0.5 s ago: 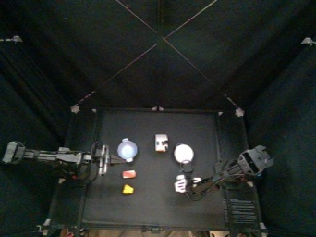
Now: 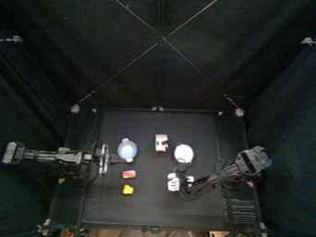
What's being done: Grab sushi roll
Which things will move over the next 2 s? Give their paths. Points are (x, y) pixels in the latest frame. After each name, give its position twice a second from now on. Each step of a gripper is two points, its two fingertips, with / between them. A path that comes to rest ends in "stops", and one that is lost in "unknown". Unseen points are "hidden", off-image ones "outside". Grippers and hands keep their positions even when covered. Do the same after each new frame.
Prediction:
white slotted spatula: (179, 183) (168, 179) (165, 178) stops
right gripper: (183, 184)/(182, 180) (172, 181)/(172, 177) (169, 179)/(168, 175) stops

